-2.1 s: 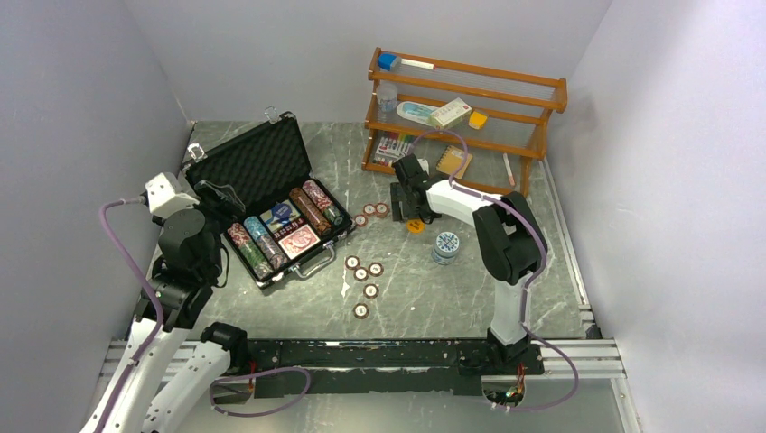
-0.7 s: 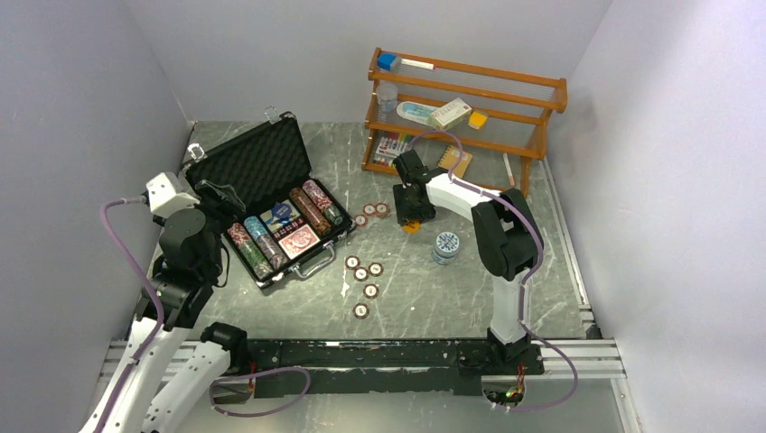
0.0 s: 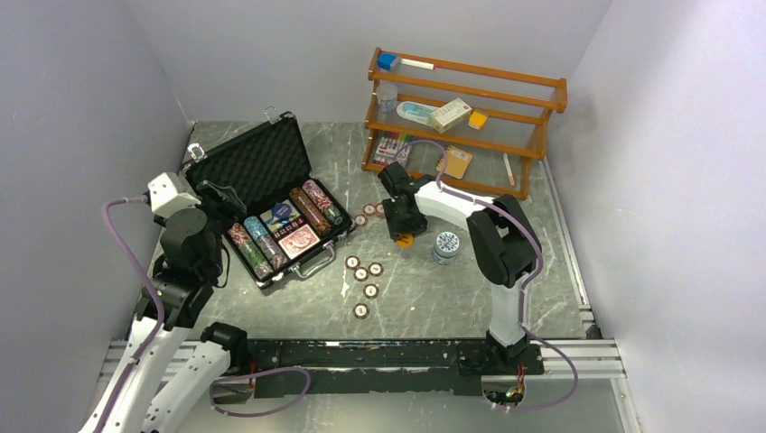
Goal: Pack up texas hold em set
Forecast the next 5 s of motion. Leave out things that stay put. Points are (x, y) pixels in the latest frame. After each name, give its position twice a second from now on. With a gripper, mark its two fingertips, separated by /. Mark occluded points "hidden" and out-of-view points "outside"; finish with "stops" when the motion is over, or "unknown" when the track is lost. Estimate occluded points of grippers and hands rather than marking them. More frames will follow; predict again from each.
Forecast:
orange blind button: (403, 240) (367, 241) (328, 241) (306, 240) stops
red poker chip: (382, 208) (382, 208) (382, 208) (382, 208) (382, 208) (382, 208) hidden hidden hidden (368, 204) (362, 211)
robot's left gripper: (205, 204)/(231, 188) (204, 204)/(230, 188) (203, 205)/(228, 188) (204, 205)/(228, 188) (203, 205)/(231, 187) (212, 201)/(240, 186) (219, 200)/(247, 186) (222, 201)/(250, 187) (274, 197)/(298, 189) (324, 211)/(339, 202) (351, 220)/(361, 213)
robot's right gripper: (397, 239)/(412, 236) (351, 234)/(367, 229) (303, 238)/(318, 231) (295, 241)/(311, 233) (294, 232)/(316, 222) (372, 202)/(398, 202) (371, 212)/(393, 212) (377, 208)/(390, 209) (371, 194)/(383, 192) (363, 212)/(371, 200) (357, 219)/(362, 206)

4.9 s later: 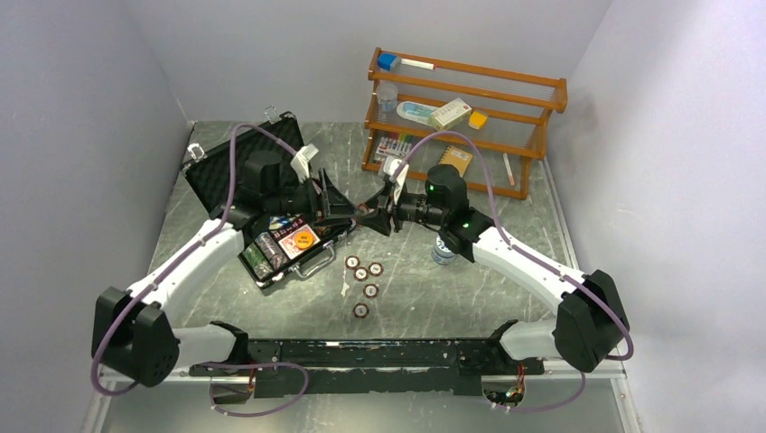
red poker chip: (363, 211) (360, 214) (348, 201) (338, 203) (337, 211) (338, 216) stops
robot's left gripper: (349, 220)/(360, 213) (355, 218)/(358, 216) (350, 209)/(352, 208) (335, 201)/(337, 203) (343, 209)/(345, 212) (344, 217)/(346, 219) (341, 220)/(344, 223) (341, 214)/(346, 218) (325, 185)/(335, 191) (294, 184)/(320, 196) (290, 185)/(316, 195)
robot's right gripper: (357, 218)/(362, 205) (354, 222)/(358, 209) (350, 226)/(364, 198) (369, 232)/(392, 222) (373, 228)/(397, 222) (374, 229)/(398, 224) (374, 231)/(398, 226) (374, 232)/(398, 226) (374, 218)/(401, 217) (364, 200)/(389, 197) (358, 206)/(376, 201)

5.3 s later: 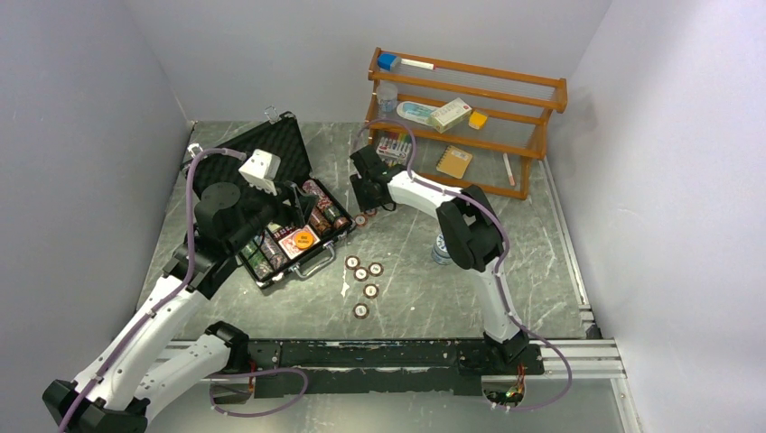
red poker chip: (370, 211) (388, 237) stops
red poker chip: (360, 220) (360, 220) (360, 220) (361, 222) (372, 235) (376, 240) (376, 240) (376, 241) (379, 246) (370, 240) (356, 241)
robot's left gripper: (292, 186)/(318, 196) (292, 186)/(318, 196) (292, 186)/(317, 196) (293, 187)/(318, 197) (293, 187)/(318, 197) (292, 187)/(317, 197) (291, 187)/(317, 196) (291, 187)/(317, 196) (292, 193)/(322, 200) (321, 237)/(340, 237) (336, 242)/(350, 243)
robot's right gripper: (364, 209)/(375, 205) (379, 235)/(391, 229) (359, 211)/(375, 206) (355, 215)/(365, 211) (368, 238)/(380, 233) (368, 246)/(382, 238) (369, 246)/(383, 238) (371, 244)/(382, 238) (374, 246)/(386, 240) (365, 240)/(378, 237) (349, 237)/(361, 240)

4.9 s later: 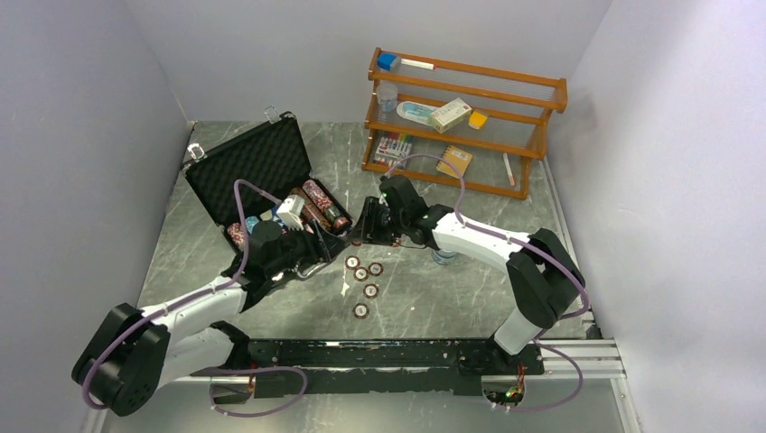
red poker chip: (357, 240) (351, 242) (350, 241) (350, 239) (348, 220) (347, 220) hidden hidden hidden hidden (341, 222)
robot's left gripper: (335, 242)/(348, 243) (344, 246)/(352, 247) (347, 241)/(352, 241) (350, 239)/(350, 239) (346, 222)/(346, 222) (345, 222)/(345, 222) (345, 220)/(345, 220) (338, 219)/(343, 223) (336, 208)/(345, 214) (304, 185)/(330, 196) (300, 183)/(329, 193)
robot's right gripper: (351, 237)/(363, 239) (347, 235)/(358, 241) (347, 235)/(356, 242) (347, 233)/(357, 241) (370, 204)/(387, 216) (393, 215)/(409, 227) (398, 216)/(414, 229) (396, 219)/(413, 229) (393, 222)/(414, 227) (383, 236)/(405, 233) (388, 241)/(405, 236)

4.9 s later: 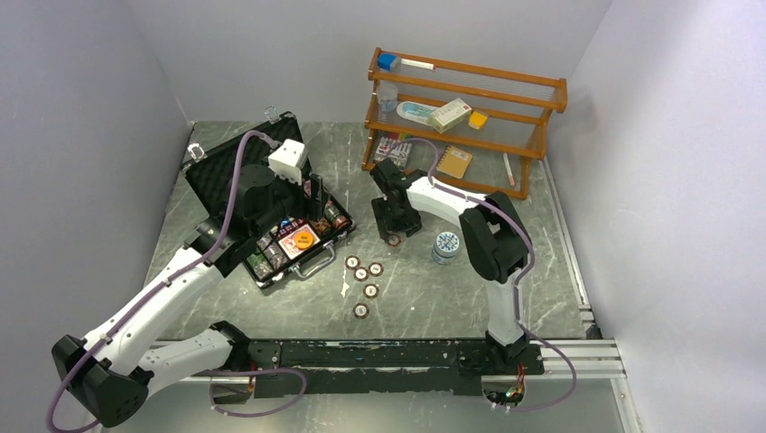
red poker chip: (393, 240) (396, 240) (396, 240) (396, 241) (379, 244) (353, 249) (349, 249) (354, 249) (382, 256) (389, 258) (389, 258)
robot's left gripper: (300, 183)/(329, 193) (299, 182)/(328, 193) (299, 184)/(330, 194) (302, 185)/(334, 196) (317, 205)/(345, 214) (295, 203)/(326, 203) (280, 196)/(313, 193) stops
robot's right gripper: (387, 240)/(407, 235) (391, 244)/(403, 240) (390, 244)/(403, 240) (392, 243)/(404, 240) (388, 235)/(399, 234) (359, 245)/(380, 239) (339, 250)/(360, 239) (346, 244)/(356, 239) (381, 256)/(394, 250) (384, 263)/(397, 257) (383, 262)/(398, 256)

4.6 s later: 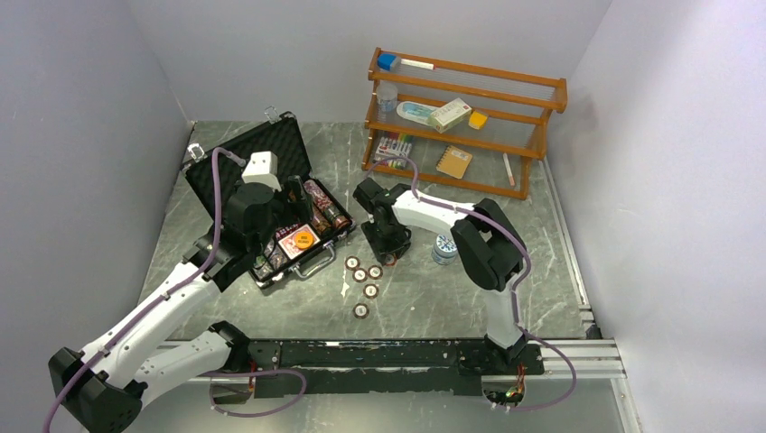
red poker chip: (389, 258) (389, 258) (390, 256) (391, 252) (380, 244) (371, 244) (369, 243) (368, 228) (359, 224) hidden hidden
robot's left gripper: (277, 198)/(310, 196) (277, 198)/(311, 196) (287, 203)/(320, 201) (332, 237)/(353, 237) (359, 256)/(375, 257) (370, 248)/(378, 247) (373, 243)/(373, 243) (371, 236)/(371, 236) (355, 226)/(355, 226) (347, 226)/(347, 226) (342, 225)/(342, 225)
robot's right gripper: (384, 263)/(398, 257) (385, 261)/(397, 256) (386, 258)/(398, 254) (387, 251)/(399, 249) (375, 240)/(387, 243) (369, 238)/(379, 244) (367, 236)/(376, 243) (381, 215)/(400, 227) (395, 217)/(415, 228) (398, 222)/(417, 232) (397, 225)/(416, 235)

